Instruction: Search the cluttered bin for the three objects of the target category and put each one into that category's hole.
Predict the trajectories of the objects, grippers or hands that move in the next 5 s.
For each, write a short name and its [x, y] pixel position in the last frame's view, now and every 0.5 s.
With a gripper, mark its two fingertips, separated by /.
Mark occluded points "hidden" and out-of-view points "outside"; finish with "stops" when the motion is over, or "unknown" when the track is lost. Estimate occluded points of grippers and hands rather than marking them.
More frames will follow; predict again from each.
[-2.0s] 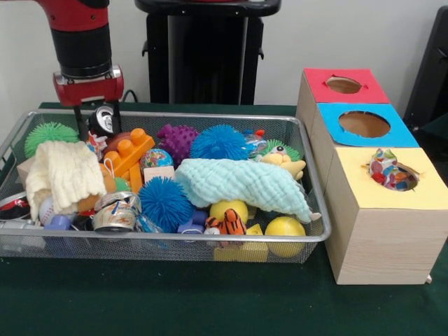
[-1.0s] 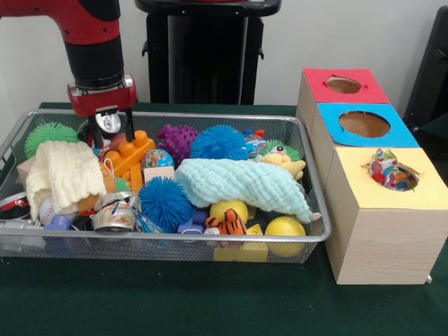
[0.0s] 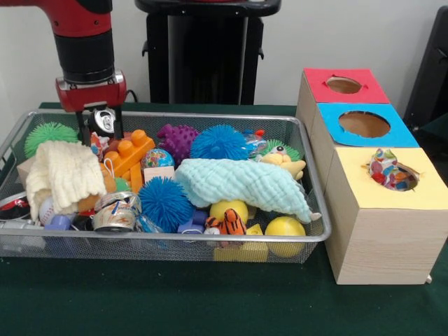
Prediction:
crumpled polka-dot paper: [90, 158] [90, 158] [90, 158] [90, 158] [90, 160] [92, 166] [95, 158] [111, 129] [137, 95] [183, 77] [242, 64]
black soda can with silver top: [104, 123] [104, 123] [103, 123] [102, 124] [102, 128] [94, 133] [88, 131] stops
gripper: [114, 141]/[90, 146] [108, 140]/[84, 144] [111, 141]/[86, 145] [110, 142]/[87, 147] [113, 150]/[90, 155] [108, 165]/[103, 166] [106, 161]/[106, 161] [123, 117]/[123, 117] [148, 78]/[148, 78] [191, 58]/[191, 58] [255, 46]/[255, 46]

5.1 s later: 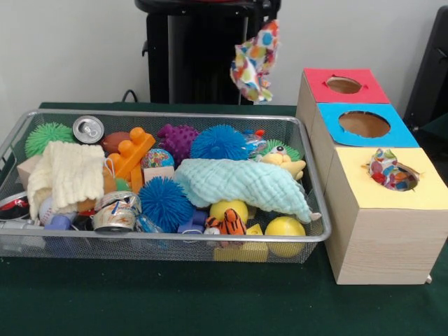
crumpled polka-dot paper: [255, 62] [302, 62] [324, 72] [345, 89] [375, 94] [402, 99] [402, 124] [400, 144] [395, 156] [391, 160] [391, 160]
gripper: [264, 45]/[264, 45] [310, 45]/[310, 45] [332, 56]/[332, 56] [354, 71]/[354, 71] [381, 76]/[381, 76] [408, 80]/[408, 80] [411, 104]/[411, 104] [399, 129]/[399, 129] [390, 149]/[390, 149] [377, 160]/[377, 160] [376, 163]/[376, 163]

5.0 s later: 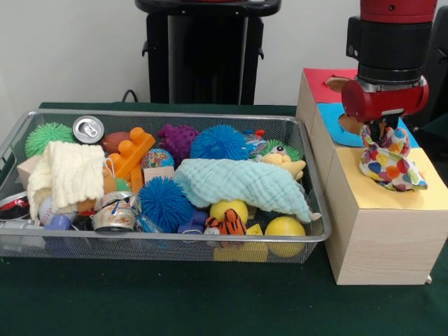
crumpled polka-dot paper: [391, 160] [391, 160] [394, 167] [395, 171] [395, 175] stops
gripper: [376, 163]/[376, 163] [376, 163]/[376, 163] [382, 172]/[382, 172] [383, 183]/[383, 183] [380, 202]/[380, 202] [380, 213]/[380, 213] [376, 217]/[376, 217] [393, 218]/[372, 218] [393, 217]/[373, 217] [375, 217]/[375, 217] [373, 212]/[373, 212]

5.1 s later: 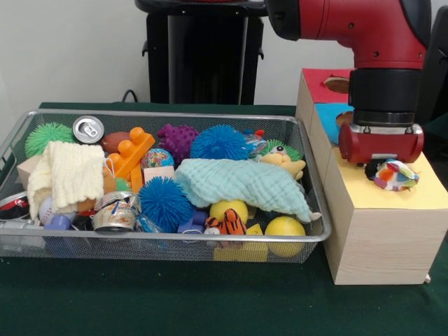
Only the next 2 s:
gripper: [373, 210]/[373, 210] [378, 175]/[378, 175] [374, 157]/[374, 157] [372, 156]/[372, 156] [398, 130]/[398, 130]

